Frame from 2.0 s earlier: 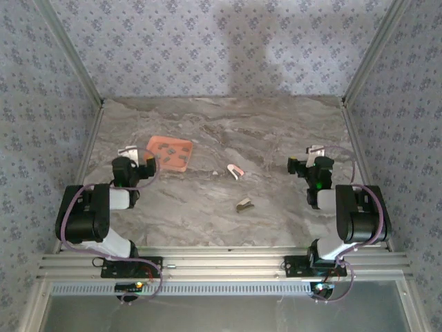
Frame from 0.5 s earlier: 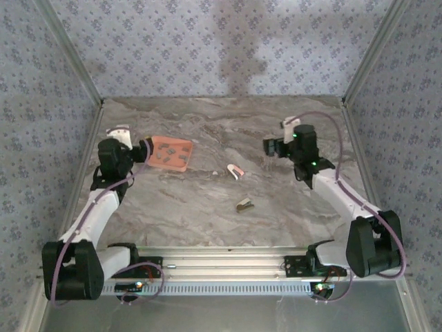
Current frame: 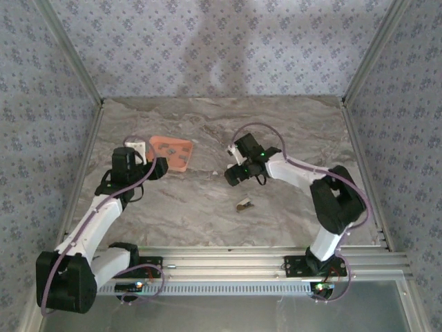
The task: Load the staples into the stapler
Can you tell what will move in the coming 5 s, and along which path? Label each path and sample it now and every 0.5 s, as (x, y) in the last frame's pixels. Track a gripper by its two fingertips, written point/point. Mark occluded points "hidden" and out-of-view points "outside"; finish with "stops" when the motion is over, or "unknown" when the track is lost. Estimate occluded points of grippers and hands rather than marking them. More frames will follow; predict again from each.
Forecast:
pink and white stapler: (235, 172) (235, 172) (235, 172) (235, 170) (221, 172) (210, 169) (204, 167) (202, 167) (201, 167) (205, 171) (210, 169)
robot's left gripper: (151, 163)/(165, 161) (154, 165)/(167, 163) (154, 165)/(167, 163) (155, 165)/(168, 163) (176, 165)/(184, 165) (192, 167)/(199, 170) (197, 167)/(203, 170) (198, 164)/(203, 166) (199, 167)/(202, 169) (202, 171)/(204, 175) (207, 168)/(209, 174)
robot's right gripper: (231, 177)/(249, 166) (231, 178)/(244, 170) (234, 177)/(244, 171) (236, 174)/(242, 170) (222, 173)/(224, 167) (212, 172)/(214, 166) (206, 170)/(208, 163) (204, 170)/(206, 164) (206, 175)/(210, 159) (215, 183)/(217, 166) (216, 176)/(219, 161)

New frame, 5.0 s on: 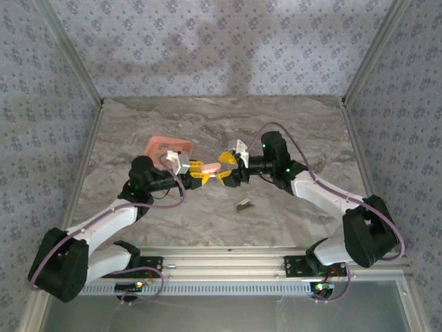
pink and white stapler: (210, 169) (215, 167) (217, 167) (218, 167) (218, 167) (224, 174) (221, 183) (221, 185) (222, 184) stops
robot's left gripper: (207, 168)/(209, 174) (213, 166)/(214, 171) (215, 166)/(216, 172) (216, 166)/(217, 172) (216, 166)/(217, 172) (210, 160)/(215, 175) (218, 179)/(220, 193) (222, 184)/(222, 189) (222, 181)/(223, 186) stops
robot's right gripper: (216, 176)/(219, 161) (217, 175)/(218, 165) (219, 176)/(219, 166) (221, 177)/(220, 167) (221, 175)/(221, 170) (227, 181)/(227, 177) (225, 192)/(226, 187) (225, 192)/(225, 187) (234, 184)/(240, 174) (230, 184)/(235, 180) (231, 183)/(235, 181)

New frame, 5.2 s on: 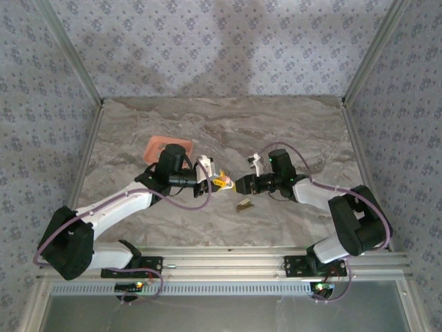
pink and white stapler: (225, 182) (226, 179) (226, 178) (225, 177) (223, 175) (222, 171) (222, 172) (226, 173) (235, 171) (244, 169) (252, 167)
robot's left gripper: (225, 178)/(226, 183) (225, 175)/(225, 180) (224, 175)/(225, 180) (225, 174)/(226, 179) (225, 171)/(226, 176) (225, 168)/(226, 173) (225, 169)/(226, 174) (227, 174)/(228, 179) (228, 174)/(229, 179) (212, 150)/(224, 169) (189, 158)/(208, 170)
robot's right gripper: (231, 187)/(237, 186) (240, 179)/(246, 174) (235, 183)/(239, 180) (233, 178)/(237, 177) (228, 181)/(233, 180) (227, 180)/(232, 177) (234, 190)/(240, 174) (223, 190)/(225, 173) (218, 188)/(218, 179) (232, 177)/(234, 173) (251, 167)/(256, 167)

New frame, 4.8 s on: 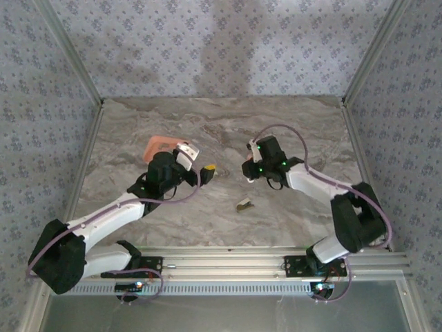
brown stapler: (244, 205) (244, 205) (244, 205) (244, 205) hidden hidden hidden hidden hidden hidden (224, 174)
robot's left gripper: (195, 151)/(213, 165) (188, 159)/(207, 170) (187, 159)/(207, 170) (187, 159)/(207, 170) (185, 161)/(205, 173) (183, 167)/(202, 178) (183, 166)/(202, 177) (182, 167)/(202, 178) (188, 173)/(206, 180) (200, 173)/(213, 176) (207, 173)/(217, 175)
robot's right gripper: (245, 168)/(250, 167) (253, 165)/(258, 165) (254, 161)/(259, 162) (252, 162)/(263, 163) (248, 188)/(265, 189) (240, 213)/(259, 216) (230, 204)/(247, 206) (236, 207)/(247, 207) (239, 198)/(245, 197) (229, 182)/(234, 179) (222, 182)/(227, 178)

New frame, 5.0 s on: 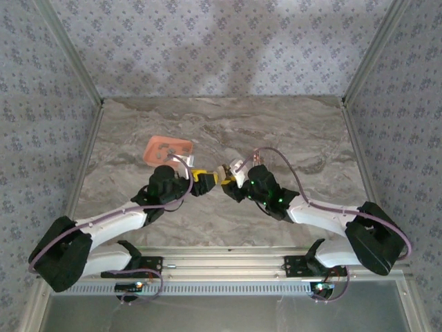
brown stapler: (224, 174) (223, 174) (223, 174) (223, 174) (224, 174) (218, 176) (215, 188) stops
robot's left gripper: (207, 173)/(217, 175) (211, 168)/(219, 169) (214, 169)/(221, 170) (218, 168)/(223, 169) (220, 167)/(222, 167) (219, 173)/(221, 176) (218, 186)/(219, 191) (219, 186)/(220, 191) (218, 185)/(219, 189) (217, 181)/(218, 185) (218, 186)/(219, 190)
robot's right gripper: (222, 182)/(227, 178) (221, 183)/(225, 179) (221, 183)/(225, 179) (220, 183)/(225, 179) (220, 183)/(226, 178) (231, 178)/(241, 171) (224, 185)/(230, 181) (221, 189)/(227, 187) (227, 192)/(234, 191) (229, 190)/(237, 186) (222, 200)/(226, 184)

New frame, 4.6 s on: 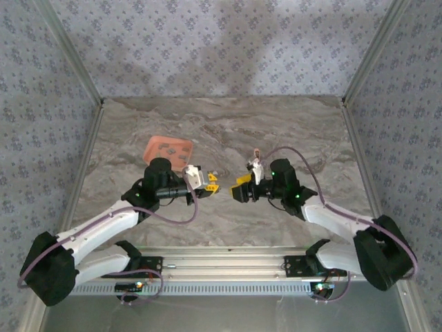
brown stapler: (213, 184) (214, 186) (216, 187) (218, 188) (229, 181) (255, 161) (270, 164) (277, 179) (273, 188) (270, 192) (269, 192)
robot's left gripper: (217, 181)/(218, 186) (218, 186)/(219, 191) (219, 188)/(219, 192) (219, 187)/(219, 192) (215, 175)/(219, 193) (195, 161)/(213, 178) (192, 167)/(211, 180) (193, 170)/(213, 181) (195, 170)/(214, 181) stops
robot's right gripper: (229, 189)/(237, 182) (221, 199)/(224, 184) (214, 200)/(215, 186) (211, 199)/(211, 190) (213, 194)/(213, 190) (253, 163)/(256, 162) (268, 163)/(271, 164) (276, 178)/(280, 178) (272, 187)/(275, 188) (266, 191)/(273, 192) (257, 167)/(271, 168)

